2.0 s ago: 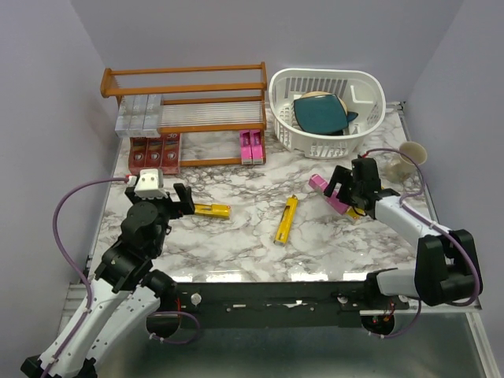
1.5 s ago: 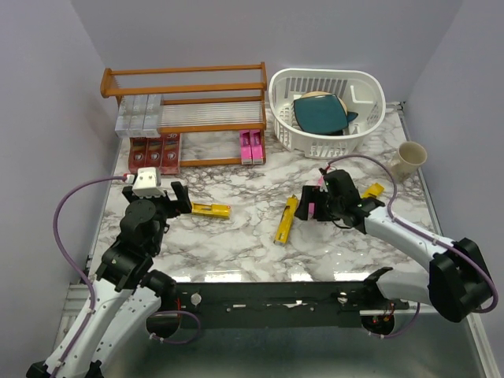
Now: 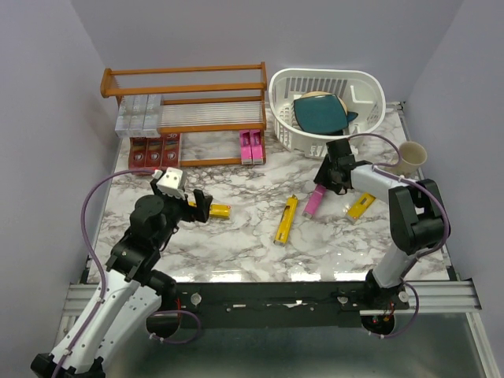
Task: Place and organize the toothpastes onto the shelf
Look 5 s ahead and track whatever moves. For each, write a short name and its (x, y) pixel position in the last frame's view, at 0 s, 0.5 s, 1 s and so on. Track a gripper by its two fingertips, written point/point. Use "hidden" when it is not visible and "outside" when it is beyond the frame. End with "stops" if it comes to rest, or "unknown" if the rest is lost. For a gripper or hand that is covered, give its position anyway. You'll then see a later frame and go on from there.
pink toothpaste box: (317, 196) (322, 200) (323, 204) (321, 210) (319, 216) (317, 217) (314, 216) (305, 211) (279, 201) (237, 192) (215, 181)
robot's left gripper: (185, 189)/(211, 196) (213, 198)/(236, 211) (263, 215)/(279, 239) (301, 231)/(305, 255) (320, 232)/(319, 250) (316, 223)/(315, 234) (315, 223)/(313, 229) (308, 220)/(310, 226) (278, 201)/(285, 208) (231, 194)/(240, 197) (205, 184)/(214, 183)
robot's right gripper: (316, 182)/(327, 187) (321, 187)/(329, 191) (324, 192)/(332, 197) (321, 199)/(330, 203) (317, 199)/(326, 202) (315, 197)/(324, 201) (314, 198)/(323, 201) (311, 185)/(329, 194) (321, 175)/(340, 183) (328, 174)/(349, 180) (325, 178)/(347, 182)

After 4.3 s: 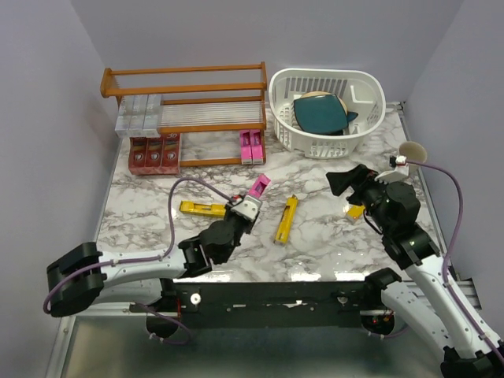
pink toothpaste box: (254, 195) (222, 186) (217, 172) (228, 164) (234, 169) (234, 169) (234, 169) (235, 168) (233, 165) (231, 149) (233, 146)
robot's left gripper: (248, 197)/(257, 201) (207, 189)/(217, 189) (212, 166)/(221, 166) (221, 161)/(232, 160) (221, 165)/(239, 163) (221, 181)/(241, 180) (227, 189)/(242, 190) (232, 187)/(240, 187) (229, 185)/(237, 185) (227, 164)/(235, 164) (229, 161)/(237, 161)

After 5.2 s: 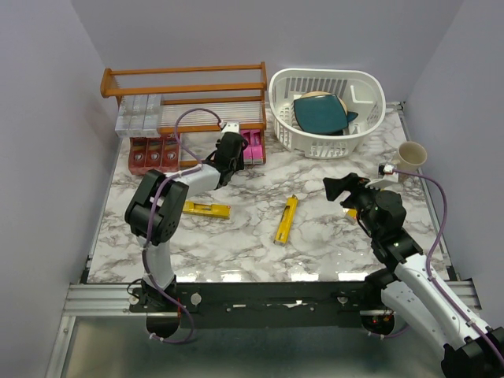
robot's left gripper: (229, 159)/(238, 158) (228, 154)/(238, 154) (230, 153)/(239, 153) (229, 153)/(241, 152) (225, 151)/(242, 149) (202, 178)/(225, 168) (189, 210)/(210, 194) (202, 214)/(222, 198) (201, 219)/(221, 205) (200, 222)/(219, 207) (190, 231)/(209, 216)
robot's right gripper: (326, 178)/(347, 182) (326, 178)/(347, 182) (326, 178)/(347, 182) (326, 178)/(347, 182) (326, 178)/(348, 182) (323, 181)/(344, 183) (318, 183)/(339, 185) (316, 183)/(337, 185) stops

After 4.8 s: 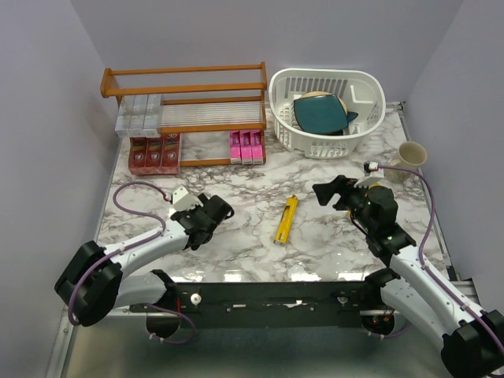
yellow toothpaste box: hidden hidden hidden (201, 205) (210, 188) (218, 171) (228, 156) (236, 152) (241, 176) (249, 203) (252, 207)
robot's left gripper: (192, 229)/(211, 215) (200, 228)/(219, 214) (202, 229)/(218, 218) (200, 231)/(210, 225) (201, 224)/(209, 220) (208, 204)/(216, 202) (222, 172)/(231, 171) (234, 141)/(242, 141) (238, 161)/(246, 161) (245, 205)/(255, 208) (235, 220)/(258, 231)

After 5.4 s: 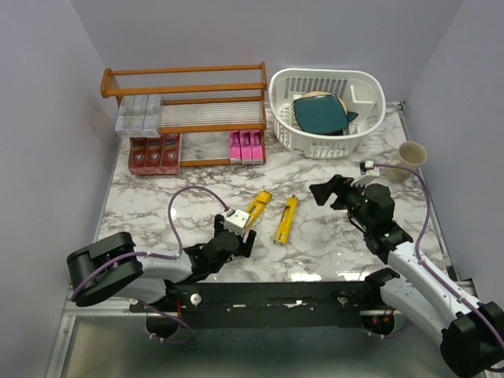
yellow toothpaste box: (254, 210) (255, 211) (257, 201) (250, 166) hidden hidden hidden hidden hidden (256, 109) (256, 109)
robot's left gripper: (233, 225)/(253, 235) (243, 221)/(256, 226) (248, 220)/(256, 224) (245, 184)/(254, 186) (235, 142)/(244, 141) (240, 127)/(249, 126) (248, 112)/(259, 111) (248, 114)/(265, 113) (237, 107)/(263, 106) (195, 141)/(224, 138) (174, 190)/(202, 190)
robot's right gripper: (311, 185)/(332, 186) (311, 185)/(331, 186) (311, 185)/(331, 186) (311, 185)/(331, 186) (312, 184)/(332, 185) (312, 185)/(332, 185) (311, 185)/(331, 186) (311, 185)/(331, 186) (312, 186)/(332, 187) (300, 188)/(321, 192) (283, 194)/(306, 198)

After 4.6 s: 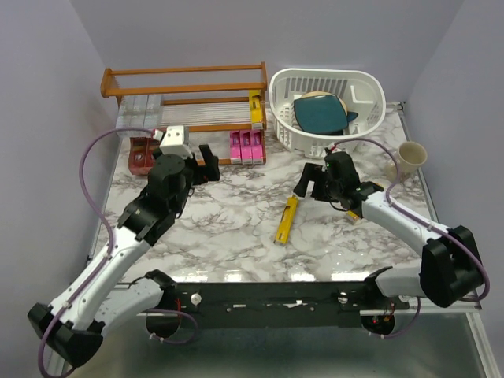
yellow toothpaste box: (286, 220) (286, 220) (286, 221) (287, 220) (285, 210) (292, 211) (302, 207) (302, 208) (302, 208) (301, 209) (297, 209)
robot's left gripper: (187, 159)/(216, 157) (171, 191)/(200, 192) (167, 191)/(195, 191) (181, 192)/(207, 193) (215, 195)/(235, 198) (253, 208)/(272, 219) (274, 216)/(291, 233) (282, 216)/(297, 231) (287, 219)/(298, 230) (288, 225)/(295, 232) (284, 226)/(290, 232)
robot's right gripper: (294, 190)/(317, 194) (283, 196)/(305, 199) (285, 208)/(299, 209) (286, 208)/(296, 209) (285, 191)/(293, 195) (297, 192)/(303, 197) (309, 189)/(313, 193) (310, 190)/(315, 195) (311, 191)/(315, 195) (310, 192)/(314, 196) (306, 189)/(314, 198)

